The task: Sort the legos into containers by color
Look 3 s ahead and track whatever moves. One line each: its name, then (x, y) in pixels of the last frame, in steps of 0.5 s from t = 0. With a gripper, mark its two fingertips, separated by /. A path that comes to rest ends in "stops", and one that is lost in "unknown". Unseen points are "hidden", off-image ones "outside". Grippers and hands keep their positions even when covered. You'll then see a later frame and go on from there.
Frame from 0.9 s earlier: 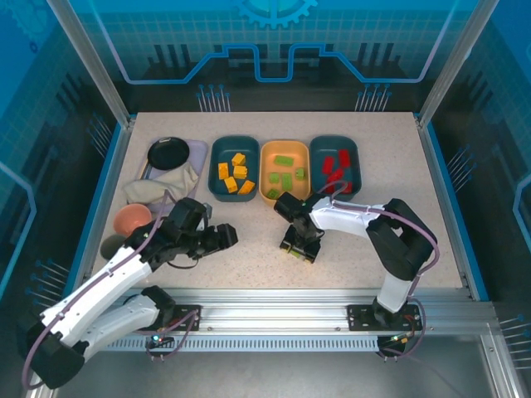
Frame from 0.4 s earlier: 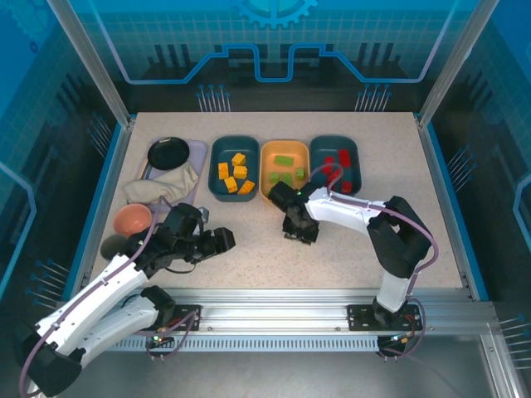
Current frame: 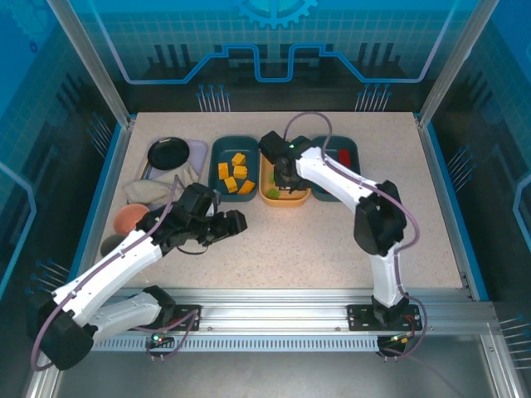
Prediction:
small green lego brick: (288, 187) (295, 184) (300, 186) stops
robot's left gripper: (224, 234)/(244, 226) (229, 224)/(249, 216) (225, 224)/(244, 216) (201, 230)/(229, 219) (164, 224)/(196, 220) (163, 212)/(192, 209) (169, 191)/(196, 188)
robot's right gripper: (290, 186)/(298, 186) (294, 186)/(302, 185) (286, 182)/(302, 179) (312, 180)/(345, 180) (348, 216)/(380, 215) (356, 208)/(386, 207) (351, 189)/(379, 189)

